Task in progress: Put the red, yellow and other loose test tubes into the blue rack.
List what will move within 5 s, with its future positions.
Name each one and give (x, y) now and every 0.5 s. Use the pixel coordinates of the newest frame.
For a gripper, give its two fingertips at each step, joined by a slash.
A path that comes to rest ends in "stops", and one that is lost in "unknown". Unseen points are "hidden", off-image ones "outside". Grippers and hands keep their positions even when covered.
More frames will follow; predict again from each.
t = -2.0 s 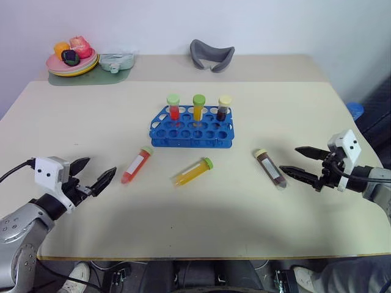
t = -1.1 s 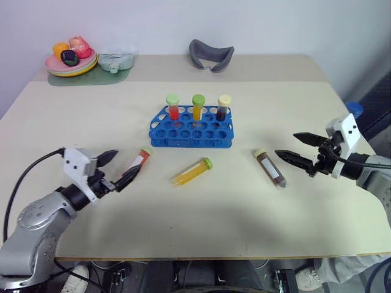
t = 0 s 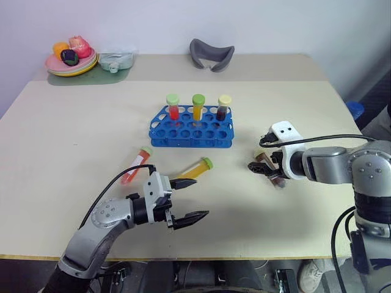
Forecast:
dark brown test tube with cream cap: (271, 169) (269, 170) (269, 169) (268, 170) (235, 135) (228, 110) (223, 118) (222, 119) (226, 126) stops
left gripper: (197, 181)/(210, 211) (203, 183)/(215, 215) (203, 184)/(215, 217) (203, 182)/(215, 215) (200, 176)/(214, 206) (195, 169)/(212, 197) (186, 154)/(206, 179) (185, 151)/(205, 176) (183, 149)/(204, 173) (178, 144)/(199, 166) (178, 144)/(196, 164)
right gripper: (271, 150)/(249, 166) (276, 158)/(255, 171) (273, 162)/(258, 170) (272, 163)/(261, 169) (240, 131)/(229, 139) (229, 101)/(219, 108) (227, 110)/(215, 114) (227, 109)/(215, 112) (233, 110)/(211, 115) (253, 93)/(225, 106) (260, 119)/(239, 141)

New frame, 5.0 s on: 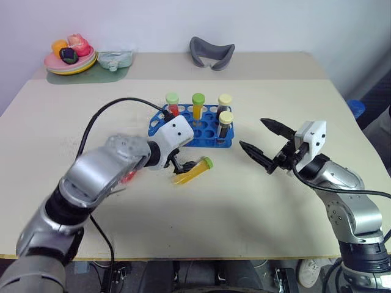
yellow test tube with green cap: (192, 172) (195, 171) (196, 171) (196, 171) (196, 171) (190, 166) (186, 160) (189, 142) (194, 117) (199, 111) (205, 118)
red test tube with light green cap: (135, 165) (139, 164) hidden hidden hidden hidden hidden (140, 162) stops
left gripper: (178, 144)/(196, 164) (189, 152)/(202, 173) (186, 158)/(196, 177) (187, 162)/(195, 180) (188, 166)/(194, 179) (185, 163)/(188, 172) (180, 158)/(184, 167) (180, 142)/(189, 152) (186, 118)/(199, 123) (191, 111)/(205, 115) (199, 117)/(213, 123)
right gripper: (260, 119)/(239, 141) (238, 161)/(230, 190) (234, 161)/(225, 191) (230, 161)/(221, 191) (227, 161)/(217, 190) (227, 161)/(217, 191) (227, 161)/(217, 191) (229, 159)/(218, 188) (229, 149)/(216, 176) (235, 143)/(219, 169) (235, 142)/(220, 167)

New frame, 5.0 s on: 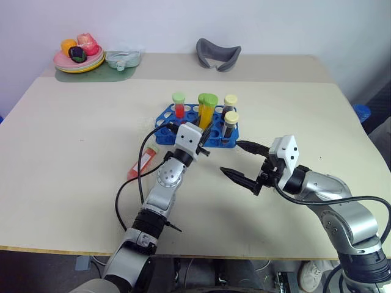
yellow test tube with green cap: (205, 118) (204, 119) (206, 119) (205, 118) (205, 119) (204, 121) (202, 126) stops
left gripper: (199, 117)/(213, 123) (198, 118)/(211, 123) (200, 117)/(213, 123) (199, 117)/(212, 123) (199, 118)/(212, 124) (198, 121)/(211, 127) (188, 117)/(211, 131) (150, 118)/(177, 132) (131, 139)/(153, 153) (127, 150)/(147, 165) (123, 152)/(142, 167)

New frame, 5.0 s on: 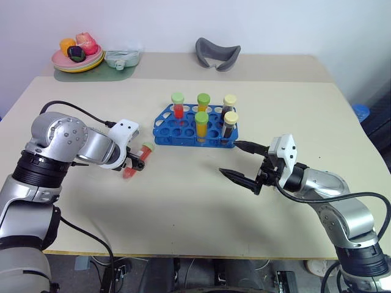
red test tube with light green cap: (138, 161) (138, 161) (133, 159) (129, 154) (146, 135) (170, 115) (177, 116) (178, 118) stops
left gripper: (123, 152)/(142, 167) (123, 153)/(142, 167) (125, 157)/(136, 164) (122, 155)/(133, 161) (139, 137)/(151, 141) (164, 118)/(177, 121) (172, 117)/(185, 120) stops
right gripper: (233, 142)/(219, 168) (230, 151)/(219, 180) (229, 152)/(218, 181) (228, 152)/(218, 181) (229, 149)/(217, 177) (231, 145)/(217, 171) stops

